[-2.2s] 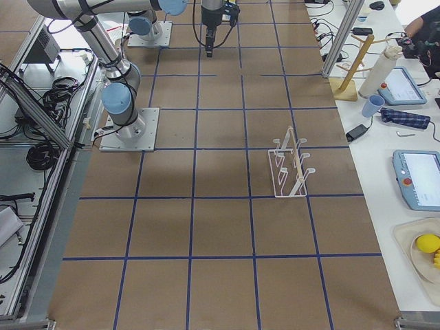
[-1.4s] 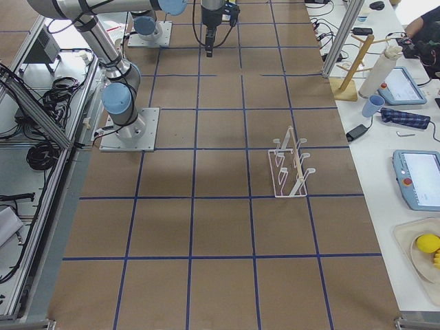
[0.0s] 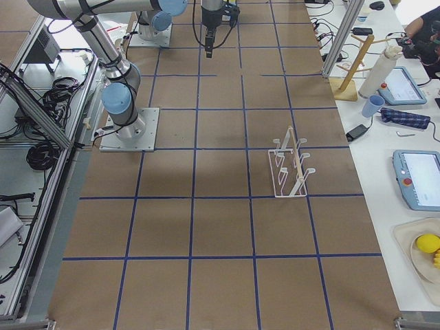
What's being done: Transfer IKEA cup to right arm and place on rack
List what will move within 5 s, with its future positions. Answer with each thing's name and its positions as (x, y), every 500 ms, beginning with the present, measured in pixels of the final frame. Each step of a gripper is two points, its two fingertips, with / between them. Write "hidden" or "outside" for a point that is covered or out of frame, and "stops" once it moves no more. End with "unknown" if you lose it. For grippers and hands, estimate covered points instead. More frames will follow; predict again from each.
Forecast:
robot's left gripper: outside outside/(214, 2) (217, 0)/(212, 6) (217, 3)/(212, 8) (217, 4)/(212, 8) (215, 6)/(213, 8) (214, 7)/(214, 7) (215, 1)/(215, 1) outside outside outside
robot's right gripper: (212, 44)/(209, 58) (214, 44)/(211, 58) (216, 34)/(214, 50) (221, 13)/(219, 33) (226, 2)/(223, 24) outside/(224, 15) outside/(225, 7) outside/(225, 5) outside/(224, 4) stops

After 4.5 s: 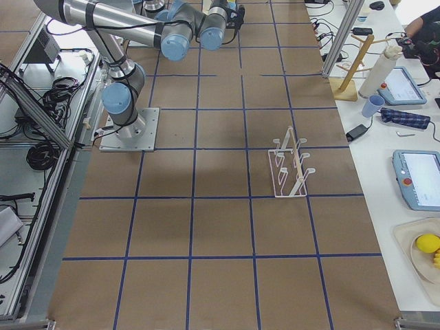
robot's left gripper: outside outside outside outside outside outside outside outside outside (225, 2)/outside (228, 10)/(228, 5)
robot's right gripper: outside/(223, 3) outside/(226, 1) outside/(226, 0) outside/(226, 1) outside outside outside outside outside/(231, 3) (240, 1)/(235, 17) (234, 27)/(229, 43)

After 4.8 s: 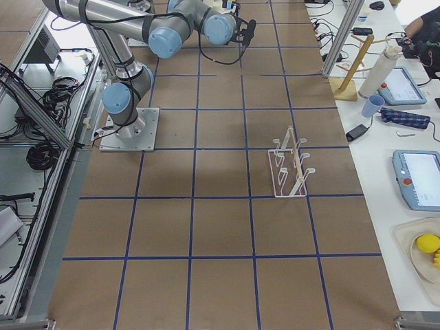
pale pink cup: hidden hidden hidden (247, 93) (257, 107) (268, 121) (273, 127) (277, 133) (277, 136) (276, 139) (275, 141)
robot's left gripper: (226, 7)/outside (232, 9)/(232, 9) outside outside outside outside outside outside outside stops
robot's right gripper: (237, 14)/(232, 30) (232, 43)/(229, 59) (238, 67)/(237, 80) (255, 84)/(256, 97) (266, 103)/(267, 116) (272, 112)/(275, 125) (277, 117)/(279, 130) (280, 122)/(282, 135) (282, 126)/(284, 139) (280, 129)/(282, 141) (279, 131)/(281, 144)

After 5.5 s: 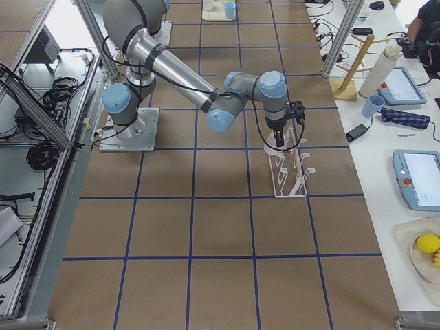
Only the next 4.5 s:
robot's right gripper: (278, 134)/(280, 147) (277, 135)/(279, 148) (277, 136)/(279, 149) (277, 134)/(279, 151) (271, 126)/(273, 144) (248, 94)/(249, 112) (235, 63)/(235, 79) (226, 49)/(227, 63) (212, 48)/(213, 62) (210, 47)/(211, 61)

